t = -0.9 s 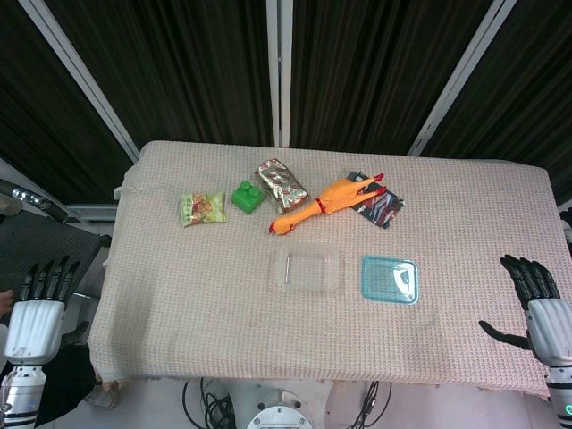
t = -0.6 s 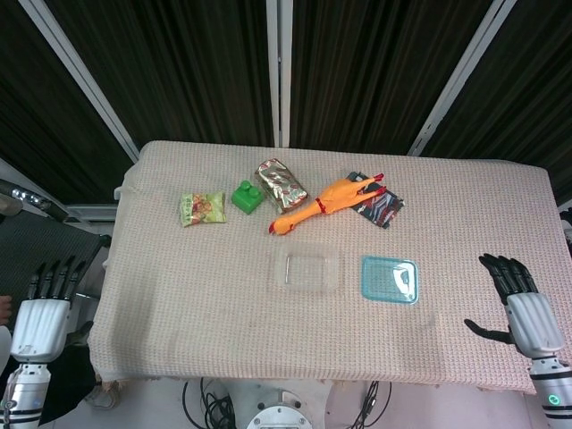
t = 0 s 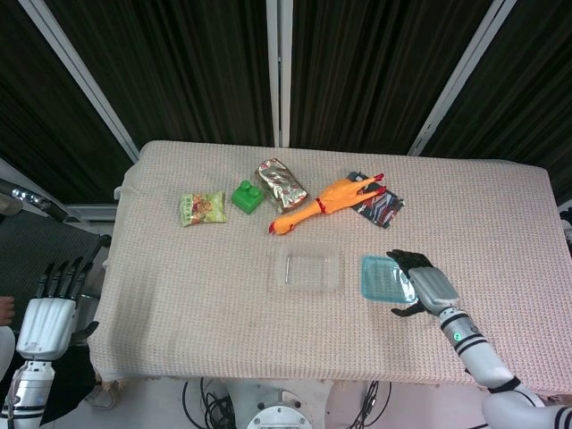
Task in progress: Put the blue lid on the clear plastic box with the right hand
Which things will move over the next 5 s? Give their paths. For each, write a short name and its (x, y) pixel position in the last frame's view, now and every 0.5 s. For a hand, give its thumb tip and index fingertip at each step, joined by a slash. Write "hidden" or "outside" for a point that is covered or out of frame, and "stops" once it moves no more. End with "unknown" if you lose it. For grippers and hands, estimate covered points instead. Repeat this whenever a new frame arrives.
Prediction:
blue plastic lid: (390, 280) (390, 279) (391, 278) (371, 268) (337, 264) (307, 265) stops
right robot hand: (391, 310)/(387, 253) (383, 302)/(378, 249) (383, 302)/(380, 248) (366, 294)/(359, 236) (332, 290)/(326, 231) (300, 290)/(296, 233) (301, 289)/(298, 233) (299, 287)/(296, 232) (297, 286)/(294, 231) (300, 290)/(292, 234) (301, 299)/(285, 241)
person's left hand: outside outside outside outside outside (8, 237)/(16, 234) (29, 212)/(46, 212) (38, 220)/(56, 219) (18, 257)/(28, 264) (21, 264)/(31, 273) (27, 263)/(39, 273)
person's right hand: (12, 298)/(14, 306) (14, 298)/(17, 306) (16, 299)/(19, 307) outside outside outside (73, 349)/(83, 354) (49, 279)/(58, 285) (39, 279)/(48, 286) (40, 283)/(49, 290) (41, 283)/(50, 290)

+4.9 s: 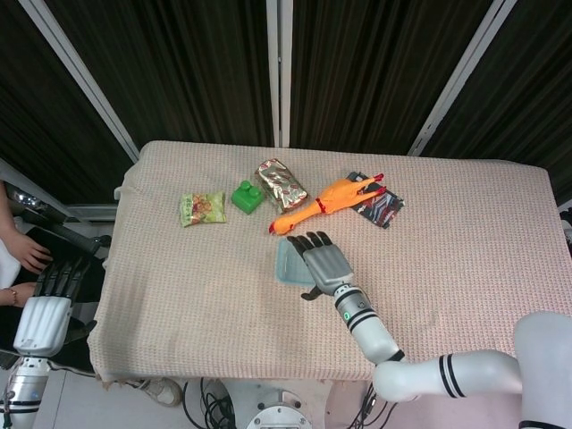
right robot hand: (301, 295)/(287, 237) (301, 315)/(278, 260) (301, 322)/(274, 269) (303, 317)/(278, 263) (314, 304)/(296, 249) (326, 290)/(314, 235) (324, 291)/(311, 236) (322, 292)/(308, 235) (322, 291)/(306, 233) (299, 291)/(280, 238) (297, 292)/(279, 239)

